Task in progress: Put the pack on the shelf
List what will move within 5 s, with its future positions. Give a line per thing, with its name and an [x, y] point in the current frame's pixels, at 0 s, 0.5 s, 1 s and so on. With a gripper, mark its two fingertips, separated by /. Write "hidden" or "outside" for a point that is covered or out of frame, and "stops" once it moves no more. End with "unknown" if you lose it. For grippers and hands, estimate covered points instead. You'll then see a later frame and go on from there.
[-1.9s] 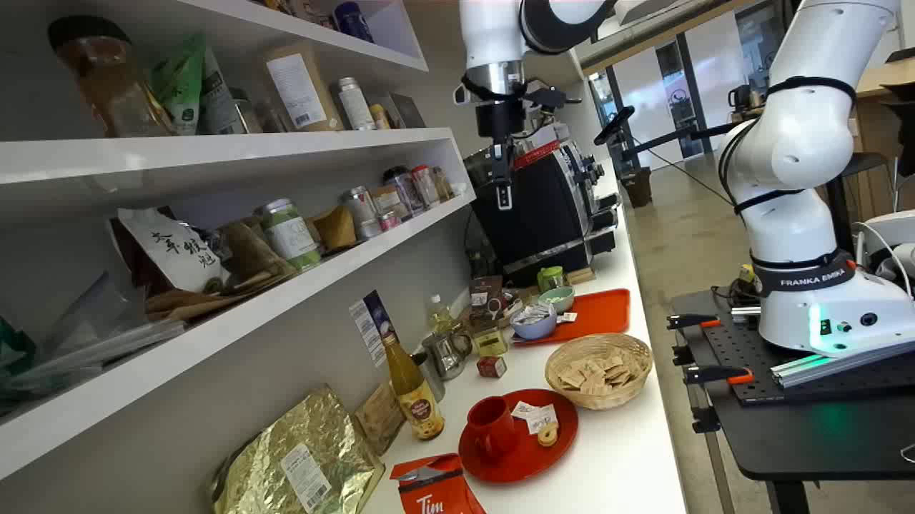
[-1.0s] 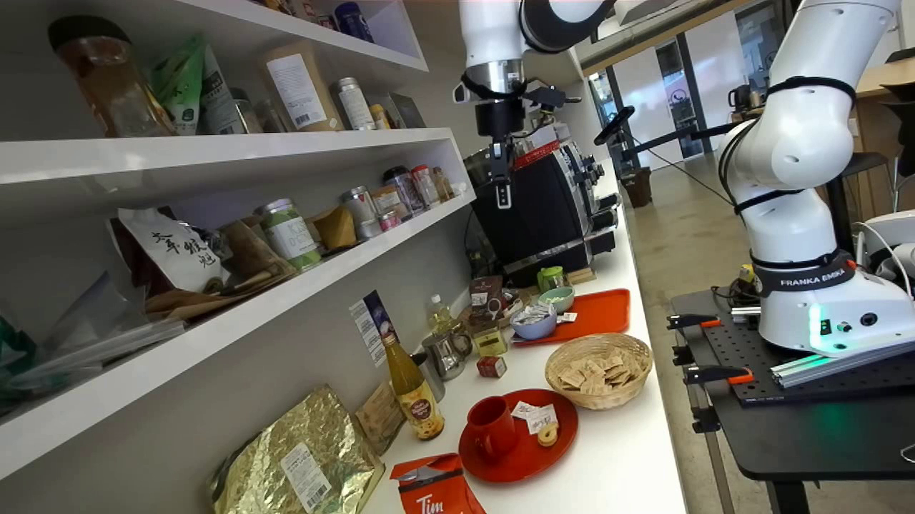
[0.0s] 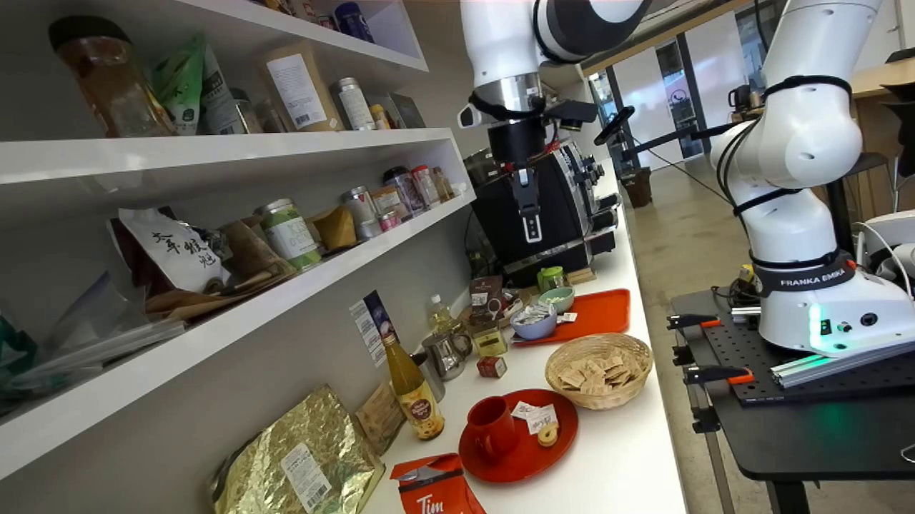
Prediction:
gripper: [528, 225]/[531, 241] [562, 246]/[572, 272] [560, 308]/[578, 342] [574, 371]/[601, 413] [574, 391]/[598, 438] [588, 424]/[609, 479] [595, 445]/[615, 504] [596, 453]/[615, 513] [596, 453]/[615, 513] [596, 453]/[615, 513] [584, 448]/[600, 506]

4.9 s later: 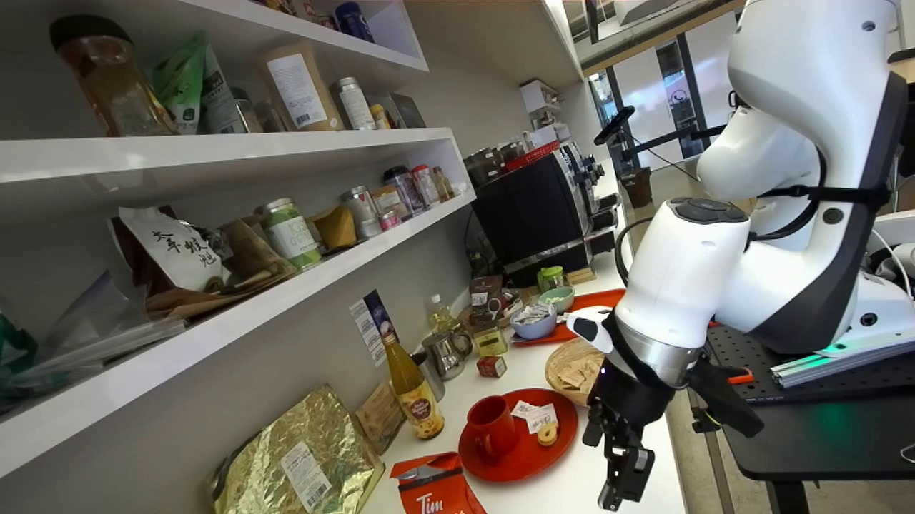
red Tim Hortons coffee pack: [439, 500] [439, 500] [439, 500] [439, 500] [440, 500] [443, 502] [446, 503] [467, 500] [514, 439] [507, 364] [491, 304]
gripper: [590, 450]/[607, 509] [533, 437]/[544, 491] [528, 463]/outside [493, 463]/outside [472, 485]/outside [455, 493]/outside outside outside [523, 456]/[523, 458] [513, 359]/[513, 360] [489, 304]/[489, 304]

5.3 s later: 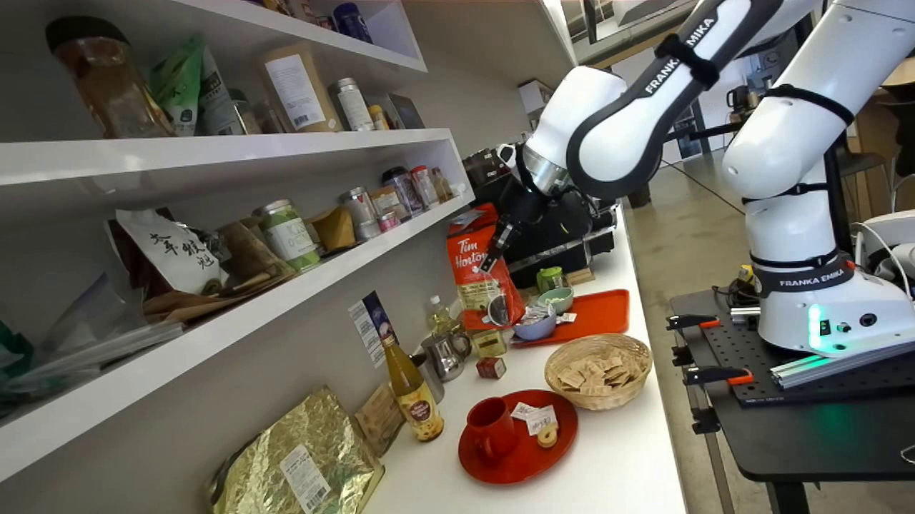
red Tim Hortons coffee pack: [483, 268] [486, 234] [482, 205] [474, 176] [469, 156] [460, 155] [446, 162] [436, 169] [426, 175] [419, 180] [419, 181]
gripper: [483, 271]/[483, 271] [486, 229]/[486, 229] [481, 206]/[481, 207] [470, 176]/[470, 176] [472, 152]/[471, 152] [458, 154]/[457, 155] [446, 159]/[446, 159] [427, 171]/[426, 171] [413, 176]/[413, 177] [419, 168]/[411, 174] [427, 157]/[412, 167]

